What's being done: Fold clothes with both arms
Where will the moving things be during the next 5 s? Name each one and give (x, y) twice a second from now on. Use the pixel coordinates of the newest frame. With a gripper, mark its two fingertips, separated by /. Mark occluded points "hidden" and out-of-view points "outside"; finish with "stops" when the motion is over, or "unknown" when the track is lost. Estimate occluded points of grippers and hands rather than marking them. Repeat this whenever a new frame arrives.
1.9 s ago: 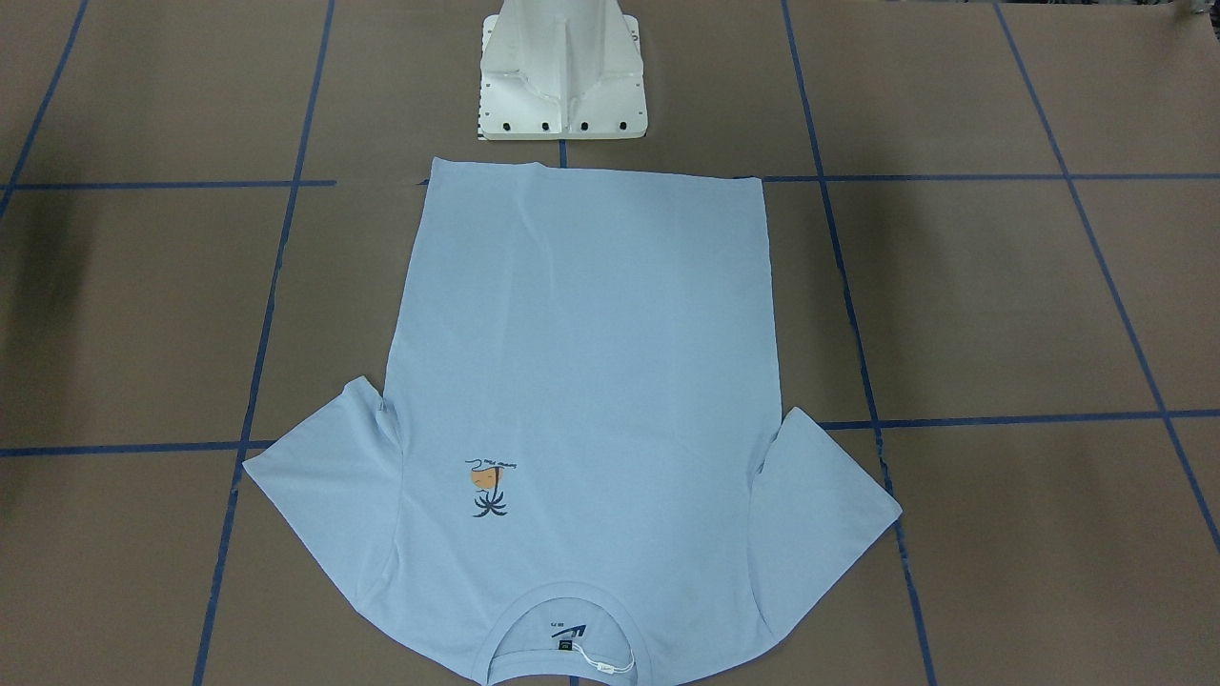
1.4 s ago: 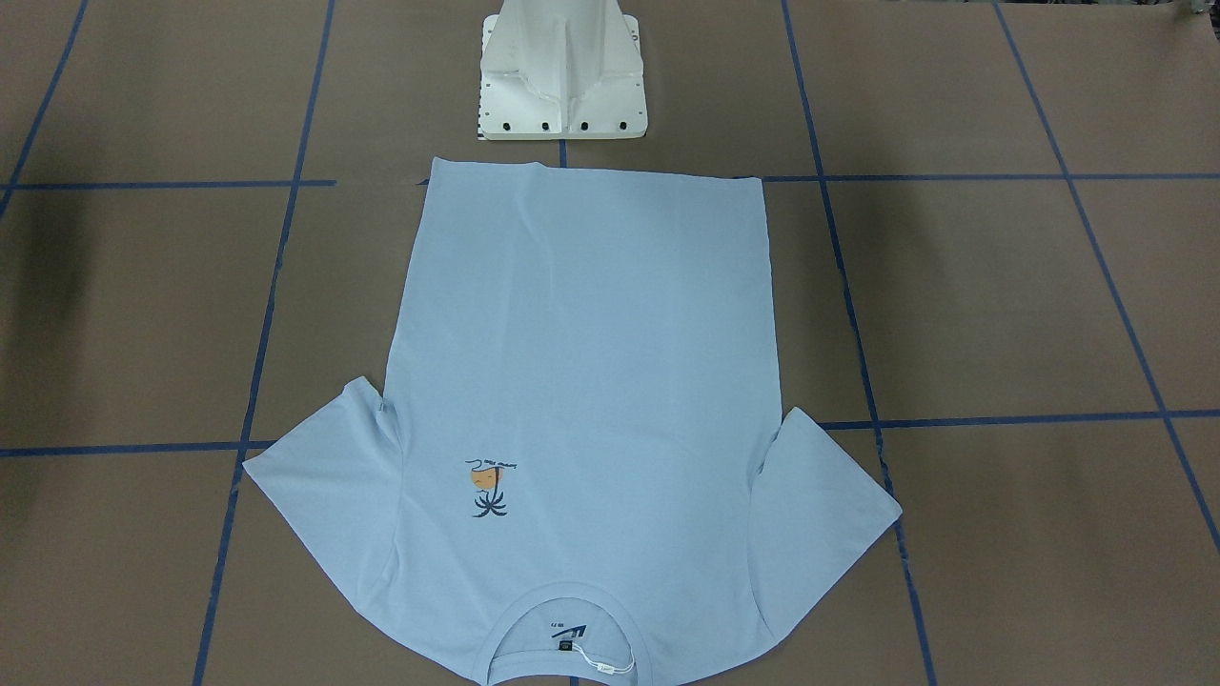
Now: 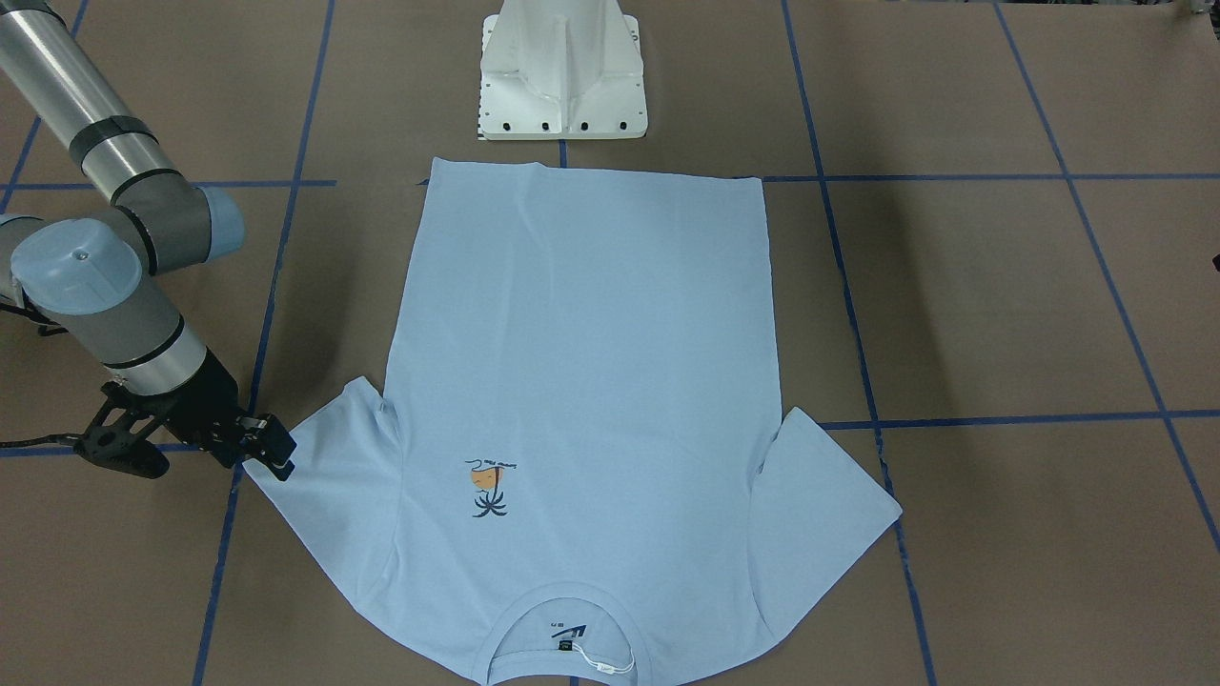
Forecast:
robot's left gripper: outside/(1217, 269) outside/(1217, 271) outside/(1217, 271) outside/(1217, 271) outside/(1217, 271) outside/(1218, 272) outside/(1161, 339) (1044, 467)/(980, 445) (954, 508)/(905, 501) (928, 515)/(887, 511) (905, 515)/(873, 512)
robot's right gripper: (288, 474)/(234, 462) (277, 481)/(238, 474) (268, 479)/(236, 473) (266, 475)/(265, 475) (389, 492)/(389, 492) (492, 498)/(490, 498) (543, 483)/(485, 477) (503, 458)/(433, 453) (439, 423)/(372, 421) (427, 422)/(362, 423) (420, 430)/(355, 429)

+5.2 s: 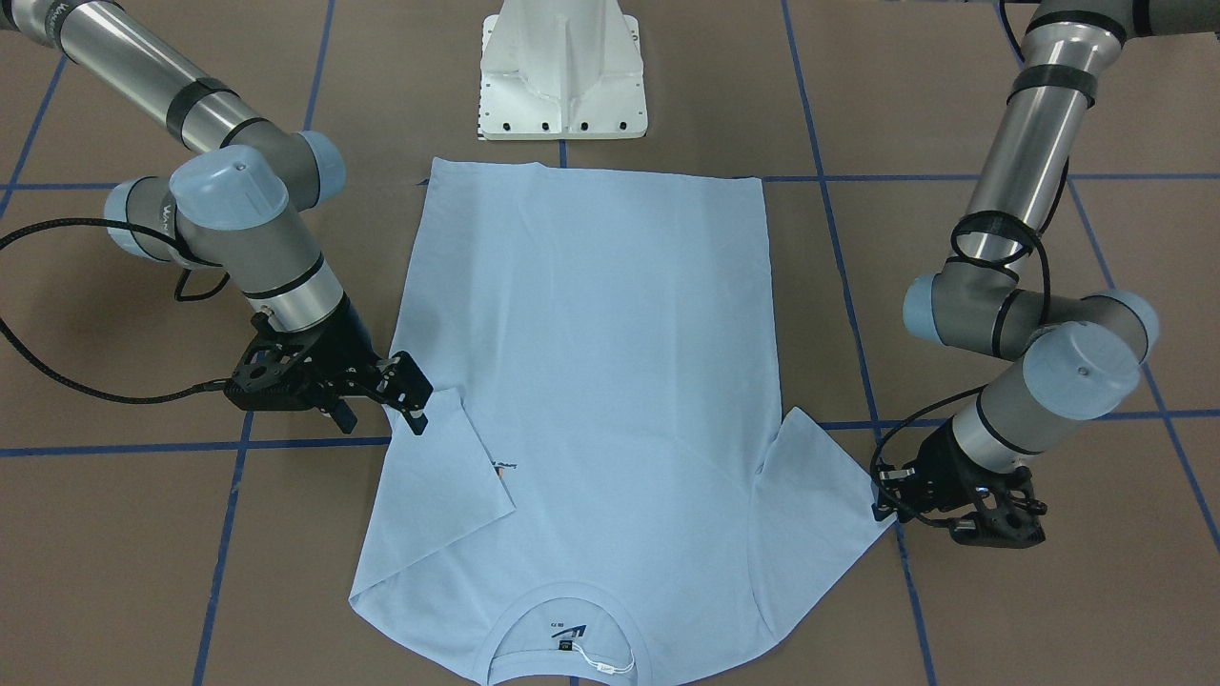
robot's left gripper: (899, 516)/(874, 514) (857, 527)/(857, 527) (737, 511)/(736, 511) (686, 496)/(684, 496) (676, 445)/(622, 438) (715, 366)/(666, 352) (758, 317)/(713, 303) (765, 315)/(721, 303) (767, 315)/(722, 304) (768, 315)/(723, 304) (761, 301)/(717, 289)
robot's right gripper: (421, 431)/(355, 430) (422, 430)/(356, 430) (422, 426)/(357, 427) (419, 429)/(354, 430) (444, 394)/(382, 393) (488, 249)/(436, 235) (477, 180)/(431, 162) (459, 179)/(421, 157) (460, 173)/(424, 152) (450, 172)/(432, 161) (434, 161)/(434, 161)

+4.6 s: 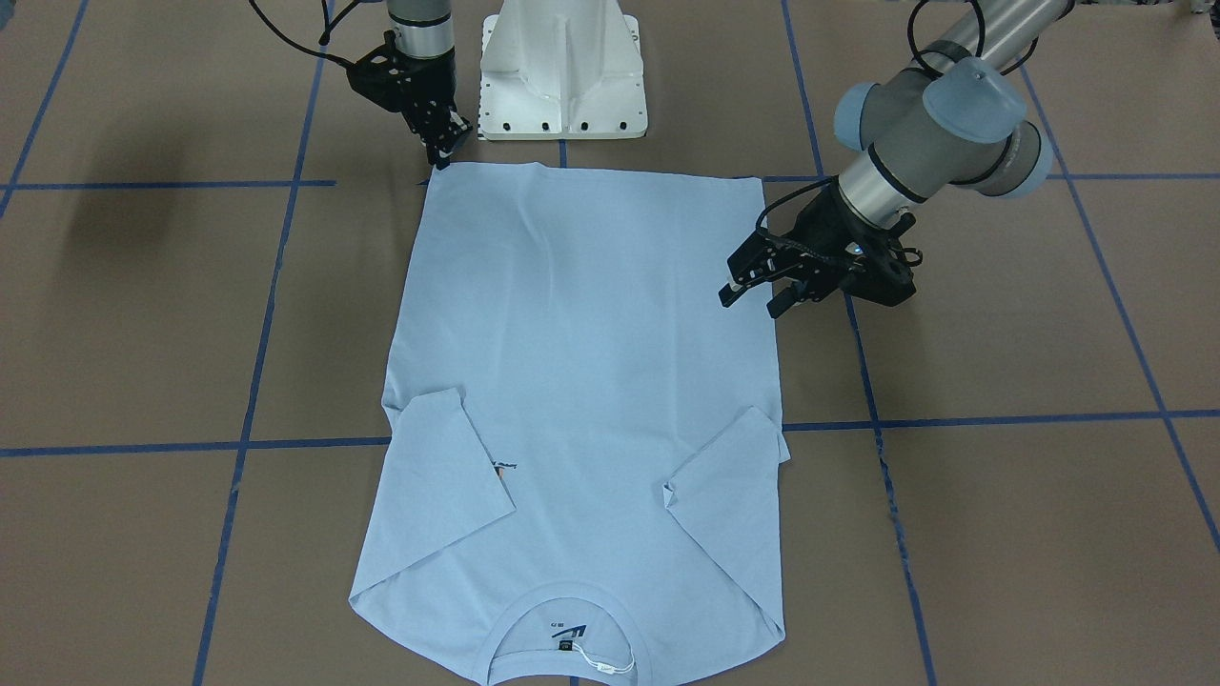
light blue T-shirt: (581, 433) (581, 431) (581, 431) (581, 431) (581, 431) (579, 427) (573, 390) (574, 387) (577, 412) (578, 439) (584, 458)
robot's left gripper: (767, 315)/(722, 303) (764, 289)/(721, 277) (781, 224)/(740, 219) (766, 195)/(728, 197) (761, 188)/(732, 191) (732, 177)/(731, 177) (690, 105)/(689, 105) (691, 110)/(690, 110) (740, 264)/(739, 264) (763, 402)/(762, 402) (776, 470)/(774, 470)
robot's right gripper: (445, 171)/(434, 164) (435, 159)/(434, 159) (438, 156)/(437, 155) (439, 154)/(439, 154) (439, 154)/(438, 154) (435, 154)/(435, 153) (401, 122)/(401, 122) (395, 140)/(395, 140) (383, 286)/(382, 286) (351, 443)/(350, 443) (365, 512)/(365, 512)

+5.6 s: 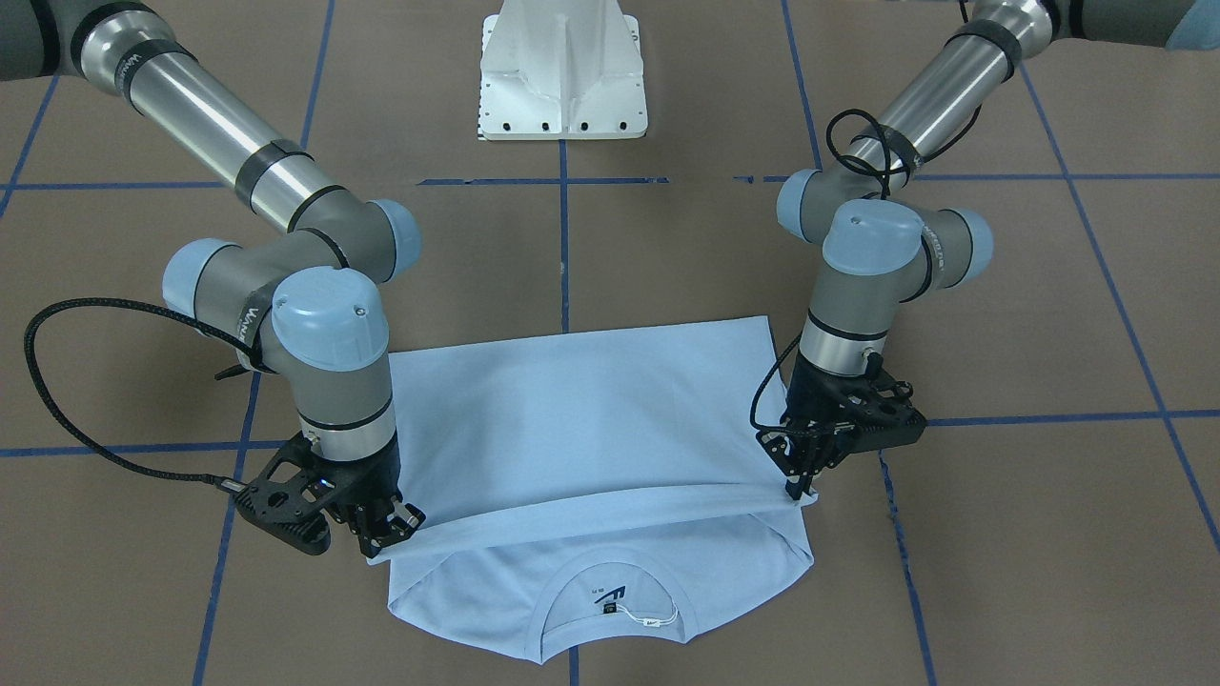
light blue T-shirt: (595, 480) (595, 482) (595, 484) (595, 486) (595, 486) (595, 486) (593, 485) (585, 481) (564, 453) (497, 348) (446, 267)
robot's left gripper: (795, 496)/(794, 496) (808, 507)/(807, 507) (815, 510)/(811, 511) (829, 518)/(814, 521) (840, 529)/(824, 531) (841, 531)/(826, 533) (840, 531)/(824, 533) (838, 530)/(823, 533) (833, 530)/(817, 533) (746, 470)/(728, 469) (653, 353)/(637, 351)
robot's right gripper: (374, 549)/(373, 549) (368, 564)/(367, 564) (375, 575)/(370, 572) (402, 573)/(350, 547) (400, 454)/(347, 434) (399, 418)/(354, 394) (411, 402)/(372, 380) (389, 385)/(383, 382) (376, 338)/(376, 338) (353, 159)/(353, 159) (374, 82)/(357, 77)

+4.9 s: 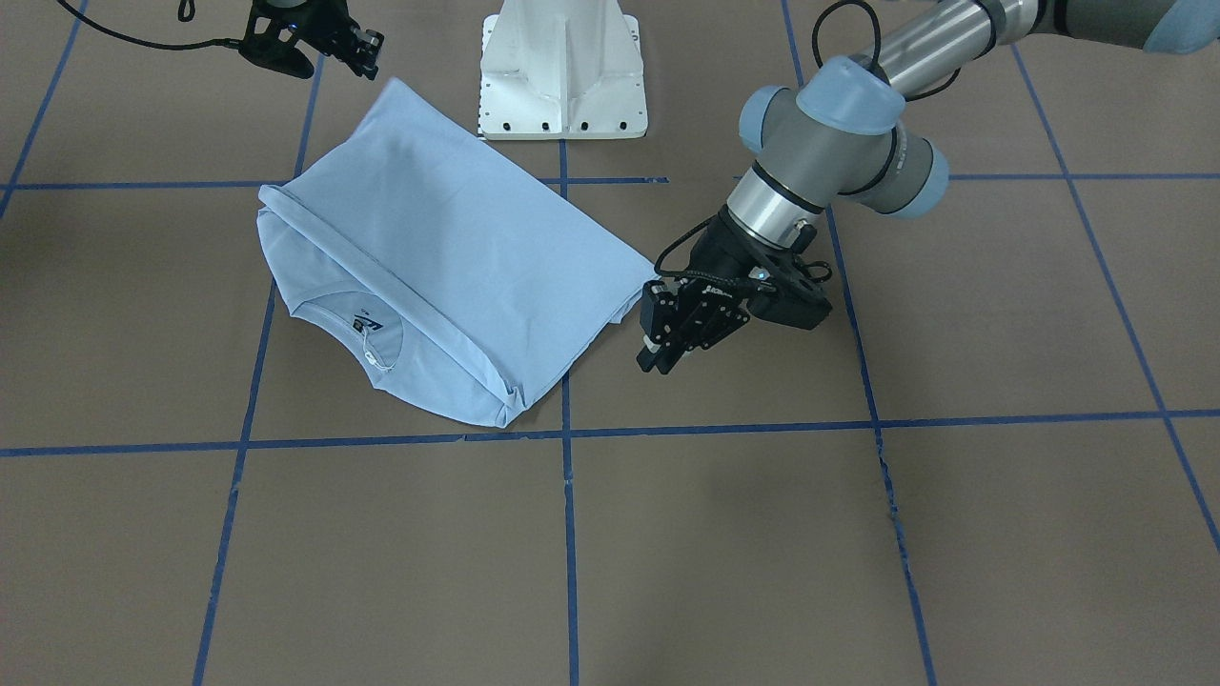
light blue T-shirt: (446, 267) (446, 267) (446, 267) (446, 267) (446, 267) (446, 267) (446, 267) (451, 271) (499, 310) (538, 350) (558, 388)
robot's left gripper: (660, 373)/(644, 371) (648, 289)/(631, 289) (649, 261)/(630, 265) (660, 269)/(642, 274) (665, 274)/(647, 280) (664, 276)/(647, 281) (659, 277)/(647, 281) (654, 285)/(653, 285) (713, 351)/(713, 351) (705, 488)/(704, 489) (738, 581)/(737, 581)
robot's right gripper: (373, 78)/(367, 76) (375, 136)/(331, 120) (322, 265)/(275, 243) (313, 290)/(264, 268) (312, 294)/(263, 271) (312, 295)/(264, 272) (313, 297)/(265, 273) (317, 300)/(269, 277) (318, 301)/(270, 278) (339, 306)/(290, 284) (373, 308)/(322, 289)

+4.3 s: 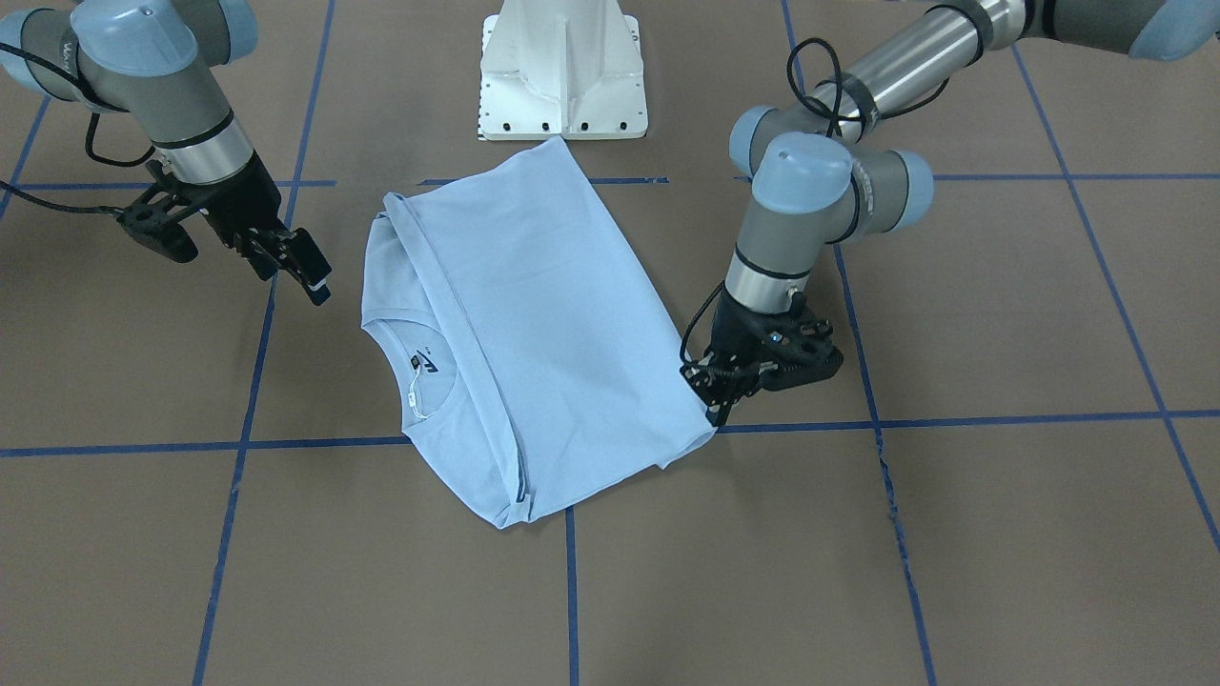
light blue T-shirt: (530, 335) (551, 374) (571, 412) (578, 423) (578, 423) (578, 423) (578, 423) (577, 423) (573, 425) stops
robot's left gripper: (714, 427)/(713, 427) (728, 565)/(727, 565) (739, 559)/(720, 563) (750, 511)/(728, 514) (761, 505)/(740, 509) (758, 500)/(737, 504) (746, 491)/(726, 495) (746, 486)/(725, 490) (742, 482)/(721, 486) (739, 478)/(718, 482) (741, 462)/(720, 465)
robot's right gripper: (324, 302)/(275, 279) (363, 310)/(312, 290) (416, 291)/(364, 276) (506, 256)/(446, 253) (522, 251)/(457, 262) (516, 249)/(456, 261) (507, 248)/(449, 259) (478, 267)/(419, 278) (400, 260)/(336, 275) (423, 275)/(357, 289) (484, 294)/(418, 292)

